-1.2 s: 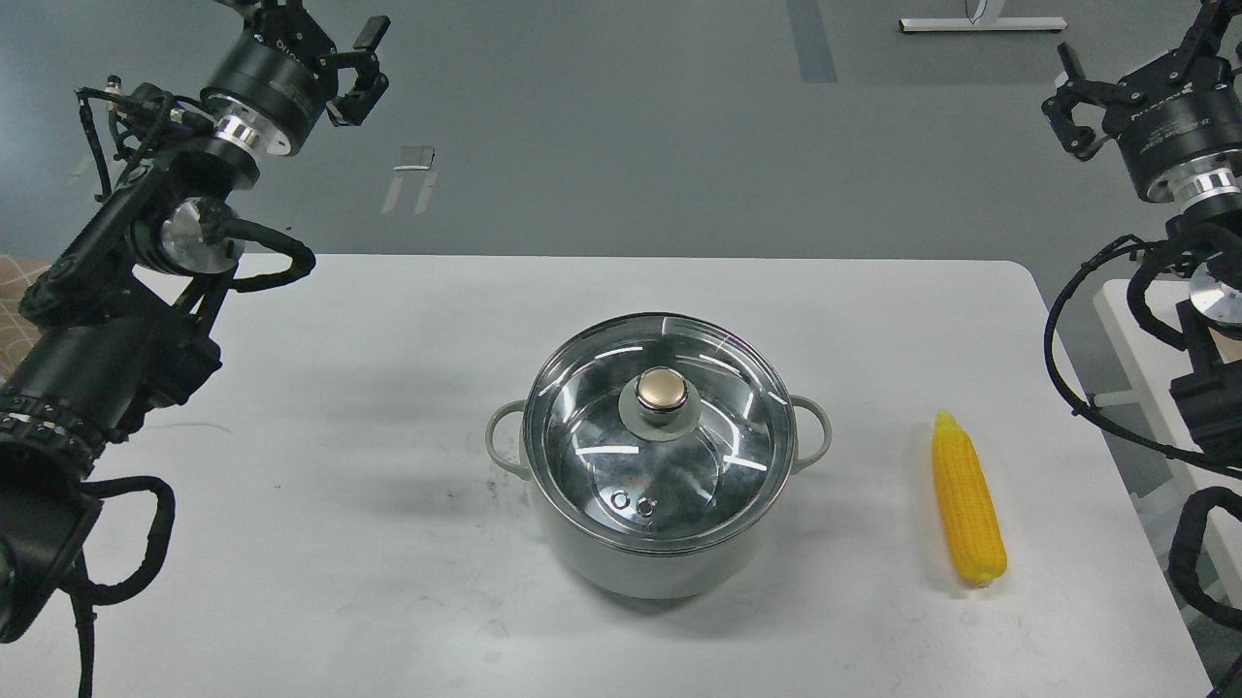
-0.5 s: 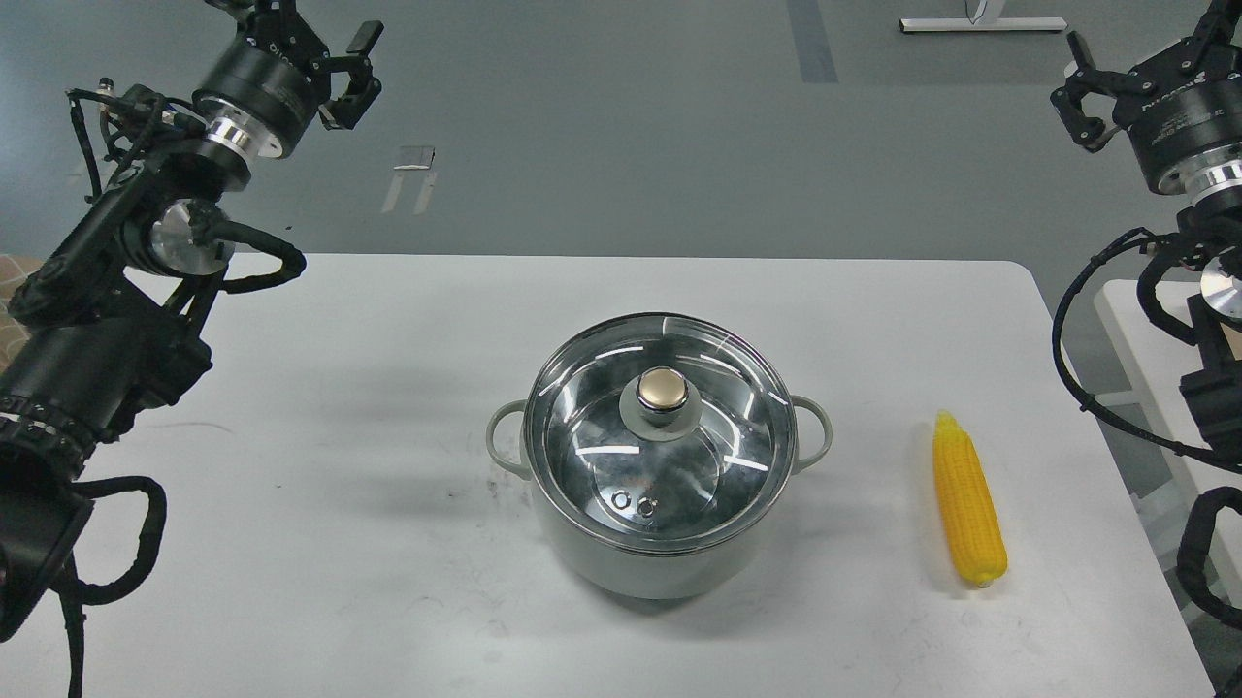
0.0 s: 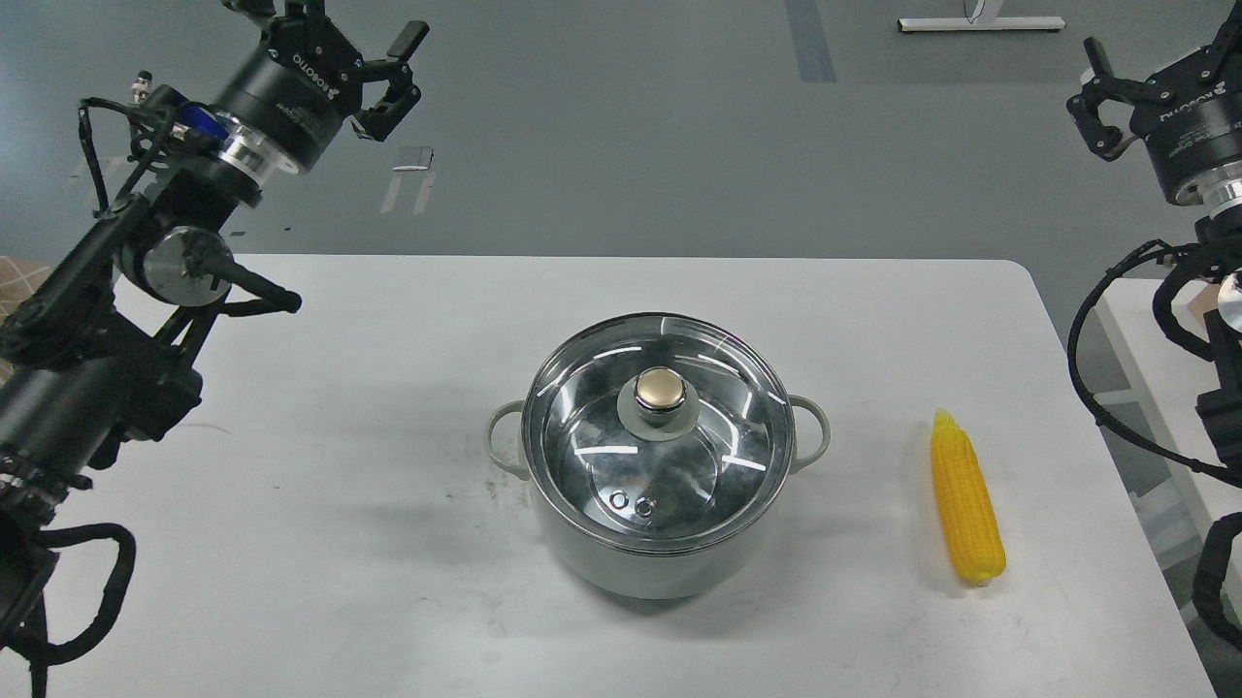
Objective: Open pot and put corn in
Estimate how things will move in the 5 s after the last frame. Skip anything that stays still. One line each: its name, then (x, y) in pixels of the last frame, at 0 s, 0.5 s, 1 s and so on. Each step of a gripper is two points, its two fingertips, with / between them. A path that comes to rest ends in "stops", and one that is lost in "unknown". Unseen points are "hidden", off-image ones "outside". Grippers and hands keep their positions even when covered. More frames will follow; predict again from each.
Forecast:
glass pot lid with gold knob: (660, 429) (660, 429) (660, 429) (660, 429) (660, 428) (660, 425) (636, 389) (413, 302) (273, 400) (272, 441) (280, 457)
robot's left gripper: outside/(416, 24) (545, 32)/(531, 77) (692, 324)/(653, 268) (698, 400)/(667, 341) (698, 415)/(666, 359) (690, 397)/(674, 371) (700, 367)/(686, 341) (414, 251)/(395, 235) (280, 352)/(258, 343) (281, 393)/(258, 389) (292, 414)/(248, 407)
robot's right gripper: outside/(1093, 38) outside/(1119, 49) outside/(1150, 20) outside/(1148, 23) outside/(1143, 27) outside/(1132, 34) outside/(1131, 35) outside/(1128, 56) outside/(1122, 59) outside/(1120, 60) outside/(1112, 63)

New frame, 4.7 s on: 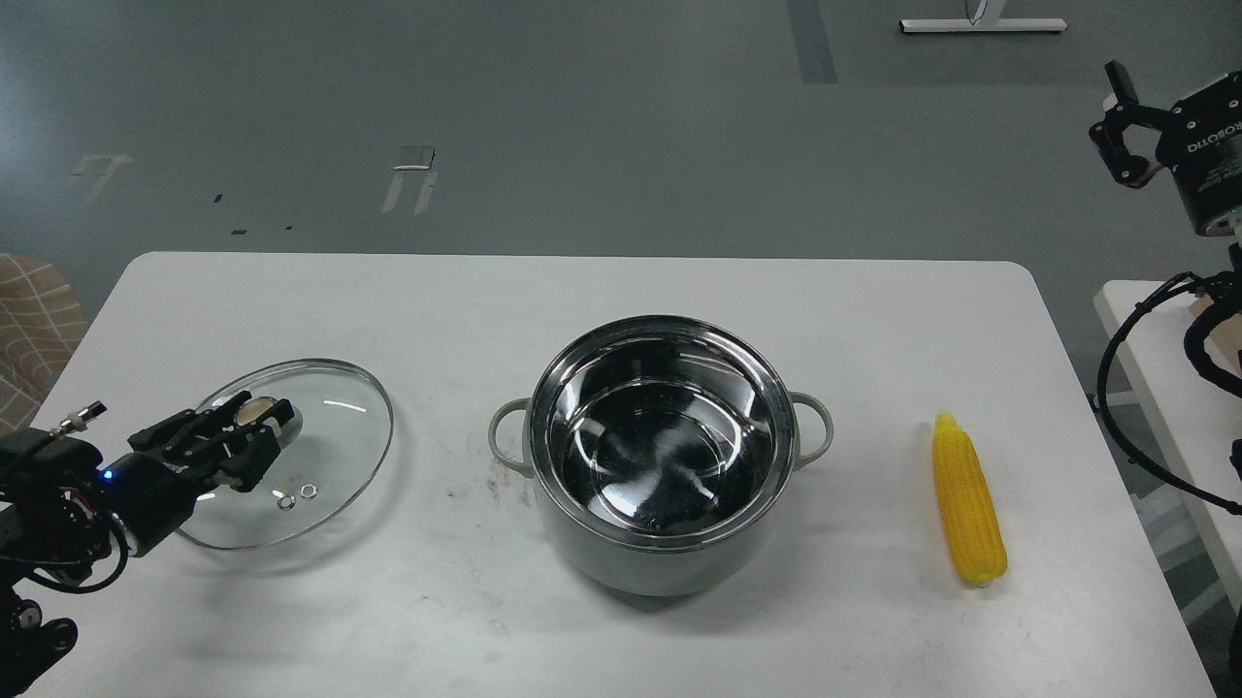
yellow corn cob: (968, 498) (968, 498) (968, 498) (968, 498) (968, 498) (974, 460) (981, 411) (854, 294) (713, 339) (665, 437) (655, 462)
robot's left gripper: (283, 404)/(260, 400) (296, 416)/(244, 408) (261, 211)/(207, 220) outside outside outside outside outside outside stops
robot's right gripper: outside/(1114, 61) outside/(1113, 63) (1174, 27)/(1088, 117) (1107, 163)/(1139, 215) (1019, 400)/(1098, 414) (929, 464)/(969, 465) (944, 473)/(944, 473) (890, 228)/(890, 228) (653, 359)/(653, 359) (637, 409)/(690, 394) (643, 312)/(711, 299)

